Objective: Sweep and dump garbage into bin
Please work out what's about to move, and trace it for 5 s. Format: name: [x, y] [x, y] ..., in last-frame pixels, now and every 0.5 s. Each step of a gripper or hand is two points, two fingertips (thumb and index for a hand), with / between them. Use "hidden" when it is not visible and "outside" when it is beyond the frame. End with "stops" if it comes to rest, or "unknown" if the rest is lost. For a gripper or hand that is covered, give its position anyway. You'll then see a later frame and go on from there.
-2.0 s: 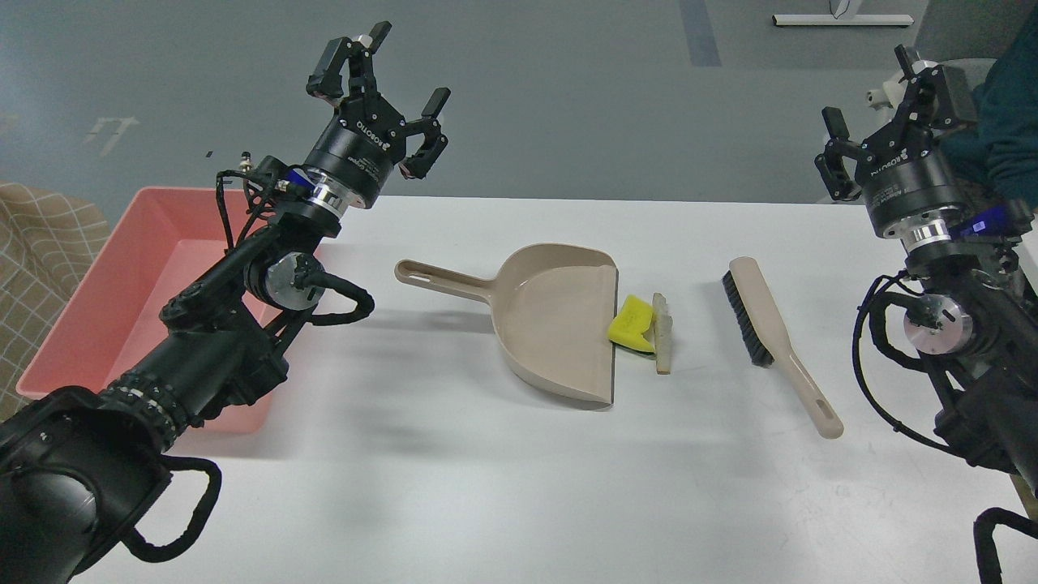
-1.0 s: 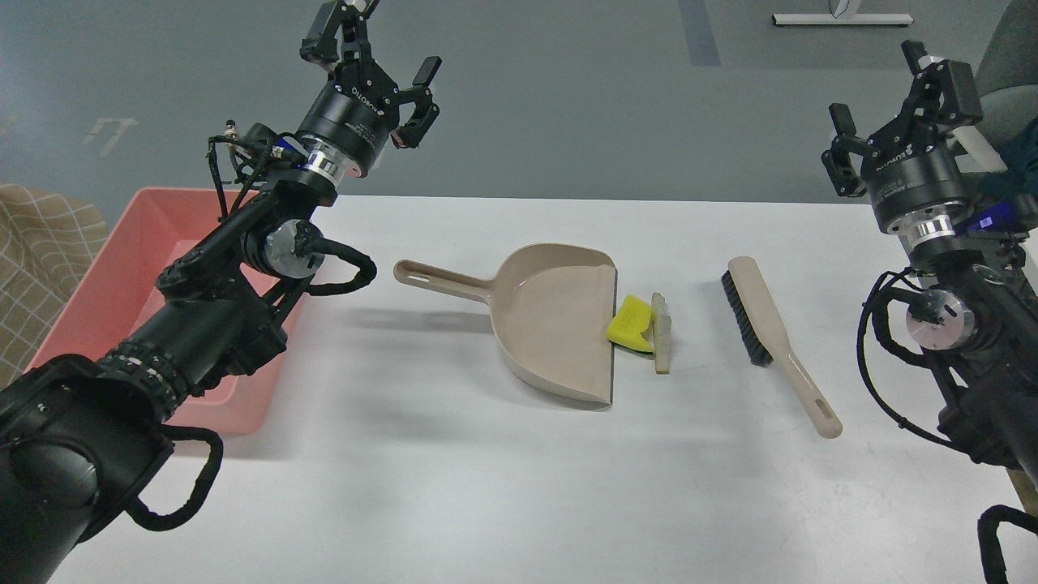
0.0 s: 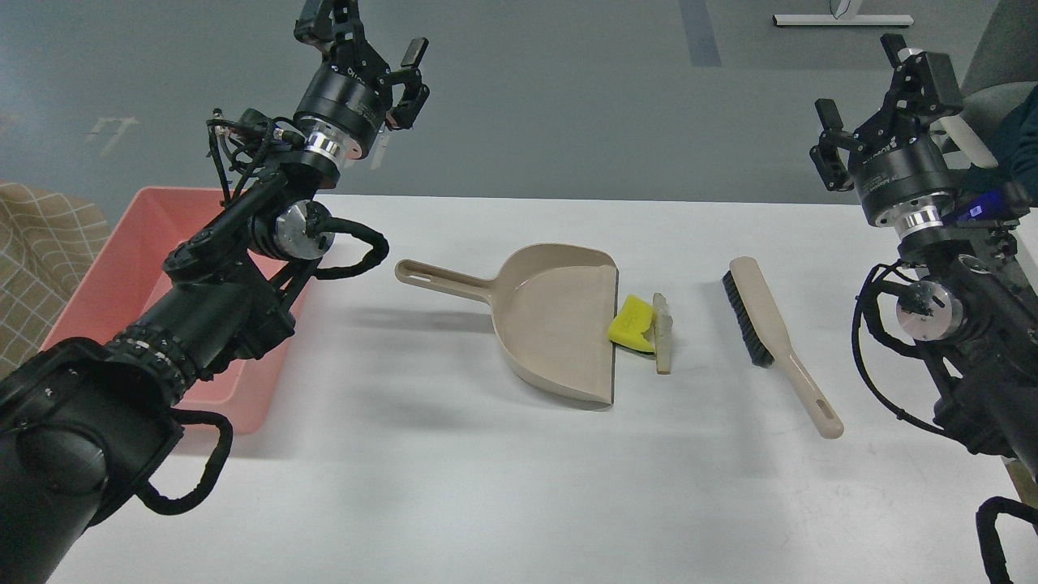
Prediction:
bystander's hand: outside outside [1022, 183]/[1035, 198] [1004, 169]/[1017, 183] [1012, 146]/[1025, 158] outside outside [984, 136]/[996, 160] [984, 155]/[991, 180] [997, 138]/[1015, 154] outside
robot's left gripper: outside/[421, 38] [454, 2]/[480, 73] [465, 98]/[462, 153] [480, 241]/[455, 280] [464, 268]/[435, 303] [464, 266]/[436, 302] [448, 251]/[427, 284] [442, 255]/[433, 271] [434, 271]/[434, 271] [429, 259]/[429, 259] [433, 253]/[433, 253]
robot's right gripper: [891, 38]/[826, 98] [892, 37]/[827, 97] [889, 39]/[826, 98] [888, 41]/[825, 101] [891, 36]/[827, 96] [892, 37]/[828, 97] [891, 39]/[828, 99] [892, 37]/[828, 97] [897, 35]/[832, 95] [915, 52]/[878, 118] [897, 258]/[927, 287]

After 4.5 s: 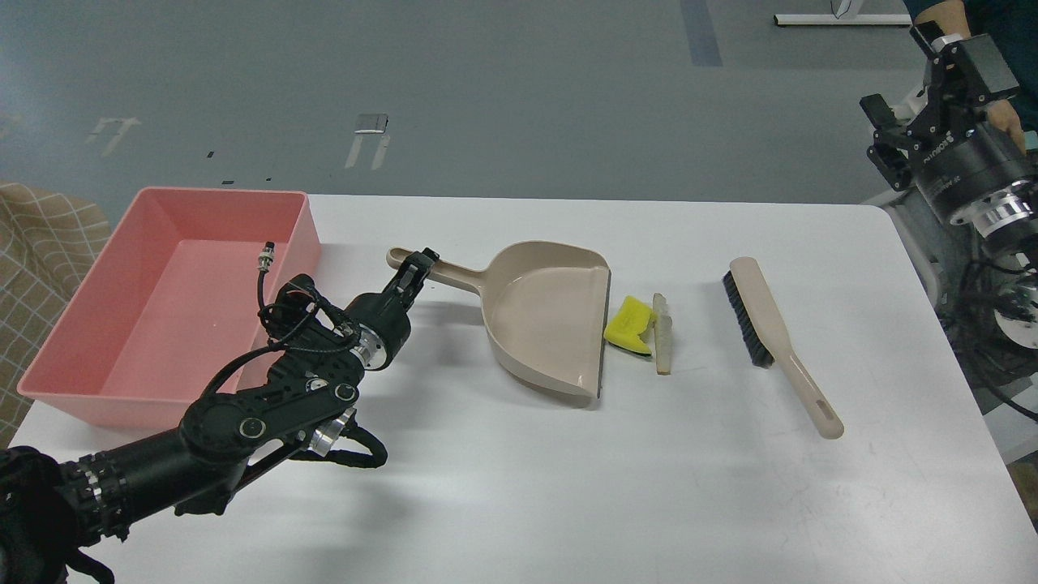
beige hand brush with black bristles: [774, 336] [774, 336] [774, 336] [774, 336] [774, 336] [774, 336] [768, 338] [762, 338] [746, 340] [661, 333] [643, 299]
yellow and green sponge: [629, 326] [631, 325] [633, 324] [636, 323] [636, 324] [636, 324] [637, 324] [637, 324] [636, 324] [583, 341] [552, 355]
triangular bread slice: [662, 333] [662, 333] [662, 333] [664, 333] [664, 333] [665, 333] [665, 333] [665, 333] [665, 333] [603, 330] [568, 332]
robot's right gripper: [920, 38]/[875, 105] [897, 243]/[925, 274] [836, 347]/[874, 365] [793, 370]/[834, 381] [774, 376]/[814, 386] [764, 379]/[797, 387] [769, 382]/[783, 385] [777, 382]/[777, 382] [769, 382]/[769, 382] [661, 391]/[661, 391] [645, 344]/[645, 344]

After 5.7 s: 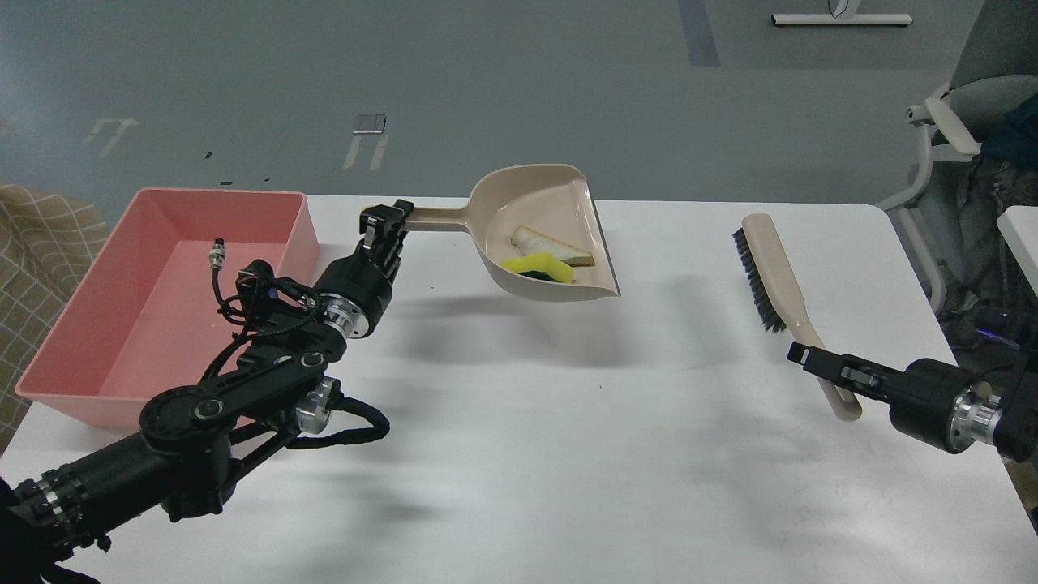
beige dustpan: [522, 229] [346, 138] [148, 137] [67, 180] [50, 156] [129, 72] [307, 157] [485, 242] [523, 289] [523, 299] [524, 307]
beige hand brush with black bristles: [788, 305] [782, 321] [772, 325] [767, 326] [764, 327] [767, 329] [771, 332] stops
yellow and green sponge: [537, 268] [369, 175] [199, 191] [132, 279] [128, 367] stops
triangular bread slice: [550, 247] [378, 151] [182, 154] [132, 221] [169, 293] [159, 300] stops
robot's left gripper: [401, 206]/[401, 206] [196, 124]/[196, 124] outside outside outside outside [257, 39]/[257, 39] [404, 189]/[404, 189] [423, 238]/[423, 238] [431, 238]/[417, 274] [447, 281]/[423, 315]
robot's right gripper: [796, 357]/[796, 357] [789, 371]/[789, 371] [781, 374]/[781, 374] [773, 375]/[773, 375] [772, 375]/[772, 375] [776, 377]/[776, 377] [785, 378]/[785, 378] [783, 383]/[783, 383] stops

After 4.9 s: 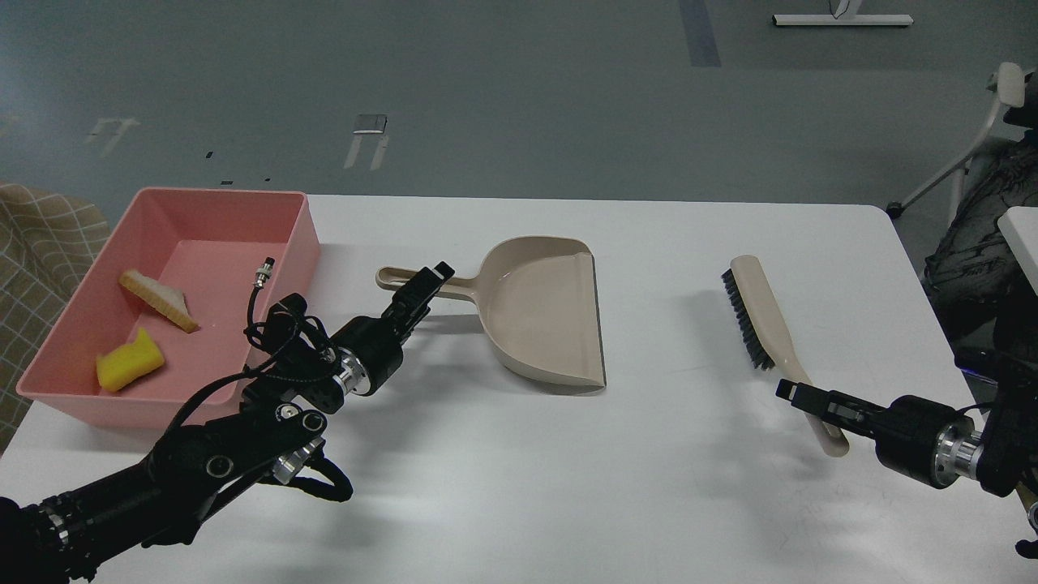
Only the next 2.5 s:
beige hand brush with black bristles: [777, 344] [759, 331] [764, 333] [766, 341] stops
robot's left gripper: [447, 272]/[425, 308] [433, 283]/[410, 316] [419, 276]/[399, 308] [406, 252]/[390, 285] outside/[291, 69] outside
robot's right gripper: [784, 392]/[784, 392] [768, 375]/[768, 375] [760, 372]/[779, 385] [805, 351]/[849, 376] [982, 57]/[993, 111] outside

